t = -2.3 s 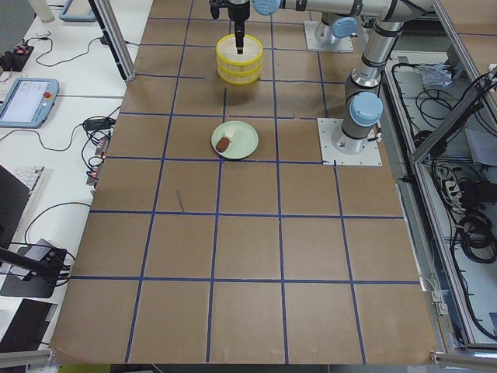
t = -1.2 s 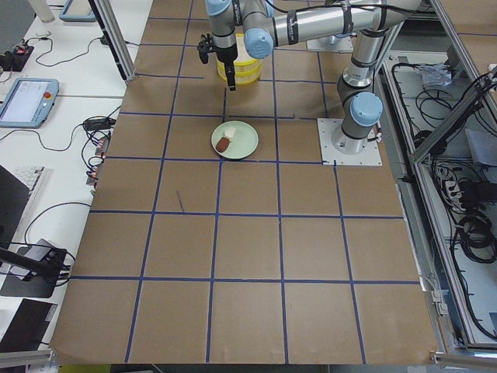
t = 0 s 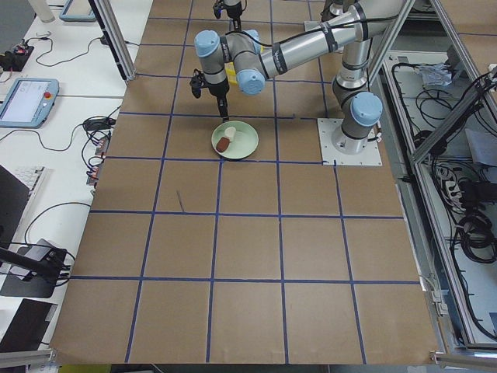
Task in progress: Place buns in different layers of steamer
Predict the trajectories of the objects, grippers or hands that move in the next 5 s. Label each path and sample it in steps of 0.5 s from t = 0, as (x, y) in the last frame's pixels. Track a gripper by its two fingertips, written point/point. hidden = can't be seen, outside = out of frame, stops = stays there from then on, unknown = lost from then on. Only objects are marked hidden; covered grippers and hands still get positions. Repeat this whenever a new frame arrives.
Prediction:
white bun: (230, 133) (230, 133) (230, 133) (230, 133) (229, 128) (225, 110) (225, 75) (228, 57) (231, 58) hidden hidden
yellow steamer layer: (239, 54) (239, 48) (238, 37) (236, 24) (234, 13) (234, 10) (234, 9) (234, 9) (235, 10) (237, 13) (240, 15)
robot's left gripper: (227, 120)/(225, 104) (227, 124)/(223, 110) (228, 130)/(218, 119) (235, 137)/(224, 128) (231, 136)/(227, 132) (226, 121)/(225, 120) (229, 75)/(228, 74) (240, 55)/(239, 54) (242, 61)/(236, 50) (242, 62)/(234, 48) (229, 82)/(218, 70)
robot's right gripper: (241, 41)/(241, 34) (241, 37)/(241, 36) (240, 26)/(240, 25) (237, 6)/(237, 5) (236, 1)/outside outside outside outside outside outside (240, 4)/(240, 3)

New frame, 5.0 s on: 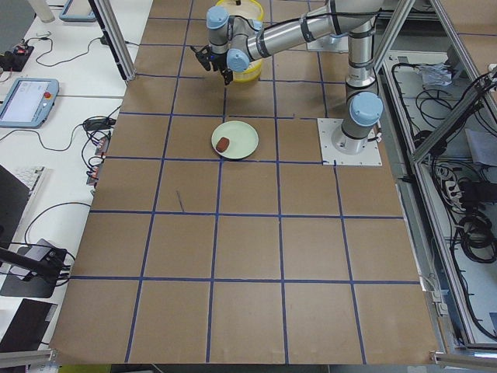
brown bun: (222, 145) (222, 145) (222, 145) (222, 145) (221, 145) (221, 143) (220, 141) (223, 123) (228, 96) (233, 71) (233, 63)
yellow steamer layer: (240, 16) (243, 33) (244, 44) (243, 46) (241, 47) stops
robot's left gripper: (227, 85)/(217, 72) (218, 119)/(207, 108) (226, 140)/(214, 129) (230, 143)/(220, 134) (227, 143)/(223, 139) (224, 140)/(223, 139) (224, 139)/(223, 138) (226, 124)/(225, 124) (233, 83)/(232, 83) (237, 70)/(237, 69) (238, 69)/(237, 68)
robot's right gripper: (240, 6)/(240, 5) (244, 22)/(244, 21) (246, 33)/(246, 32) (246, 35)/(246, 35) (242, 35)/(242, 34) (239, 34)/(239, 33) (241, 36)/(241, 35) stops

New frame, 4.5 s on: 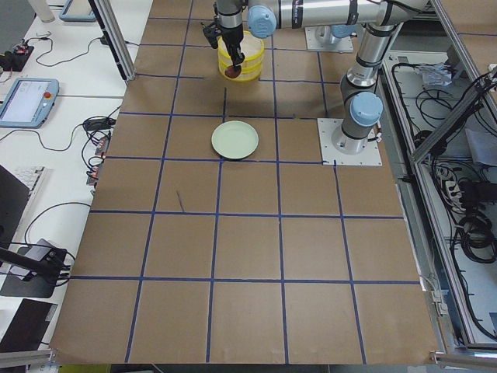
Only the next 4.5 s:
brown bun: (233, 72) (233, 63) (232, 55) (233, 48) (238, 51) stops
robot's left gripper: (237, 71)/(237, 70) (238, 69)/(237, 68) (238, 62)/(237, 61) (237, 46)/(237, 45) (242, 42)/(240, 40) (245, 46)/(237, 34) (242, 47)/(233, 34) (238, 51)/(234, 38) (232, 57)/(234, 42) (230, 58)/(233, 44)
robot's right gripper: (242, 38)/(241, 37) (241, 39)/(241, 36) (240, 25)/(241, 15) outside outside outside outside stops

